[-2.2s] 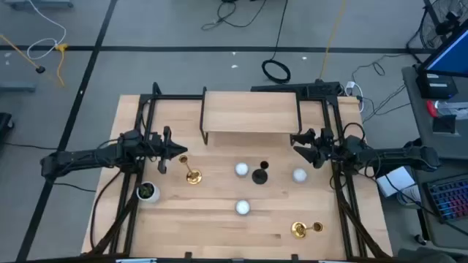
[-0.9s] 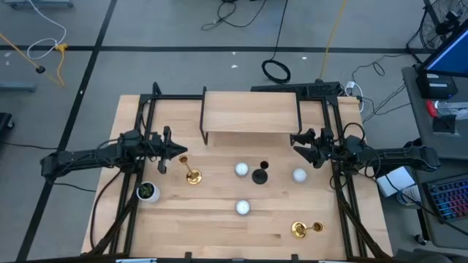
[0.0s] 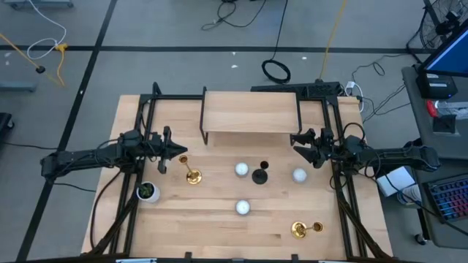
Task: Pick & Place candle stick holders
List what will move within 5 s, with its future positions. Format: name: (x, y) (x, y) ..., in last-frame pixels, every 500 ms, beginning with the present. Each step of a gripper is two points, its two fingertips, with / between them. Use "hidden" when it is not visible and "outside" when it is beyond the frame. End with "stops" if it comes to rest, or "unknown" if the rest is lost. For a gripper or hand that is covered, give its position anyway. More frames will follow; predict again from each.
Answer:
robot's right gripper: (293, 148)/(291, 138) (293, 148)/(291, 138) (293, 148)/(291, 138) (293, 148)/(291, 138) (293, 148)/(291, 138) (293, 148)/(291, 138) (293, 148)/(291, 138) (293, 148)/(291, 138) (293, 148)/(291, 138) (293, 148)/(291, 138) (296, 129)/(301, 121)

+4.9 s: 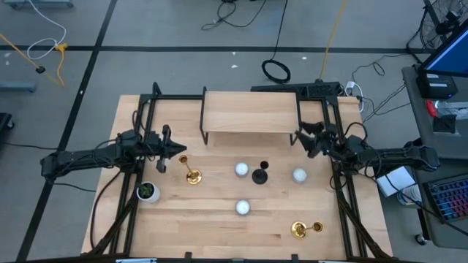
gold candlestick holder: (190, 170) (190, 170) (190, 170) (190, 170) (190, 170) (191, 169) (195, 164) (210, 143) (215, 105) (217, 88) (214, 86)
robot's left gripper: (187, 148)/(187, 149) (187, 148)/(187, 149) (187, 148)/(186, 155) (187, 164)/(184, 171) (188, 163)/(186, 170) (191, 164)/(191, 165) (195, 158)/(194, 159) (213, 133)/(214, 134) (217, 89)/(217, 90) (216, 74)/(217, 75) (214, 74)/(216, 76)
robot's right gripper: (295, 131)/(299, 123) (301, 121)/(309, 116) (295, 129)/(302, 121) (291, 148)/(292, 135) (290, 148)/(291, 135) (290, 148)/(291, 135) (290, 141)/(293, 129) (287, 144)/(291, 132) (286, 151)/(288, 136) stops

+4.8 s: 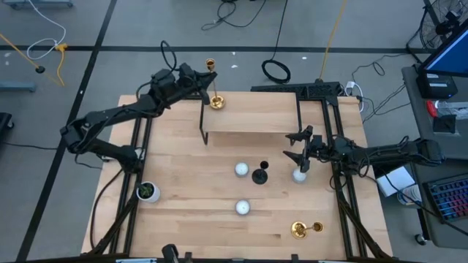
black candlestick holder: (260, 173) (260, 173) (260, 173) (260, 173) (260, 173) (260, 173) (260, 173) (260, 173) (260, 171) (226, 181) (195, 213)
robot's left gripper: (215, 73)/(215, 73) (214, 75)/(216, 77) (213, 76)/(218, 83) (199, 86)/(204, 95) (187, 108)/(188, 120) (187, 112)/(188, 125) (187, 112)/(188, 125) (187, 112)/(188, 125) (187, 112)/(188, 125) (187, 112)/(188, 125) (187, 118)/(187, 131)
robot's right gripper: (284, 152)/(286, 138) (284, 152)/(286, 138) (284, 152)/(286, 138) (285, 164)/(283, 150) (279, 174)/(277, 159) (267, 179)/(266, 164) (261, 177)/(261, 167) (260, 172)/(259, 164) (259, 165)/(259, 165) (259, 161)/(259, 161) (241, 158)/(241, 157)

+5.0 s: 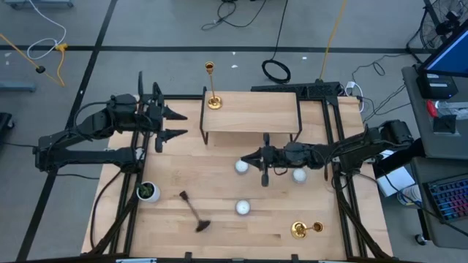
black candlestick holder: (195, 213) (154, 223) (148, 218) (148, 218) (148, 218) (148, 218) (156, 219) (196, 200) (223, 171) (242, 160) (245, 157)
robot's left gripper: (187, 118)/(187, 131) (186, 175)/(179, 184) (191, 175)/(188, 186) (173, 190)/(176, 200) (151, 208)/(159, 216) (143, 214)/(151, 221) (159, 217)/(160, 217) (202, 202)/(202, 202) (227, 164)/(227, 165) (249, 158)/(249, 159) (252, 157)/(252, 158)

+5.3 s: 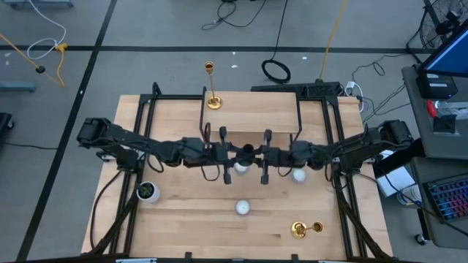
black candlestick holder: (246, 156) (246, 150) (250, 121) (248, 105) (246, 91) stops
robot's left gripper: (251, 150)/(251, 153) (245, 146)/(246, 153) (212, 128)/(215, 135) (201, 124)/(202, 127) (201, 127)/(202, 127) (200, 128)/(201, 129) (200, 129)/(200, 130) (198, 136)/(198, 138) stops
robot's right gripper: (241, 154)/(241, 154) (243, 148)/(243, 147) (247, 119)/(247, 118) (244, 94)/(245, 94) (242, 92)/(243, 92) (243, 93)/(244, 92) (241, 96)/(246, 91) (250, 120)/(255, 111) (284, 180)/(283, 169) (303, 218)/(297, 207) (309, 233)/(300, 223)

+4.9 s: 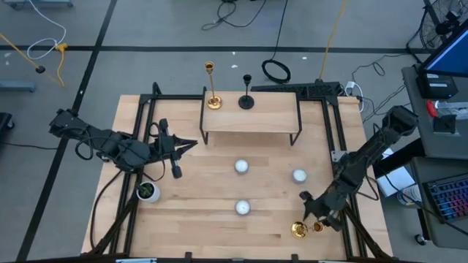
gold candlestick holder: (306, 229) (303, 219) (298, 201) (290, 174) (273, 115) (276, 91) (279, 87) stops
robot's left gripper: (197, 140)/(198, 142) (198, 137)/(198, 138) (198, 137)/(198, 138) (198, 137)/(198, 138) (198, 137)/(198, 139) (198, 138)/(198, 139) (198, 138)/(198, 139) (198, 138)/(198, 139) (198, 138)/(198, 139) (198, 138)/(198, 139) (207, 164)/(208, 165)
robot's right gripper: (313, 233)/(304, 224) (309, 237)/(302, 231) (302, 231)/(301, 230) (287, 166)/(288, 166) (265, 109)/(265, 108) (274, 81)/(274, 81) (278, 77)/(279, 77) (278, 78)/(279, 78) (275, 81)/(281, 77) (281, 96)/(289, 90) (276, 144)/(278, 136)

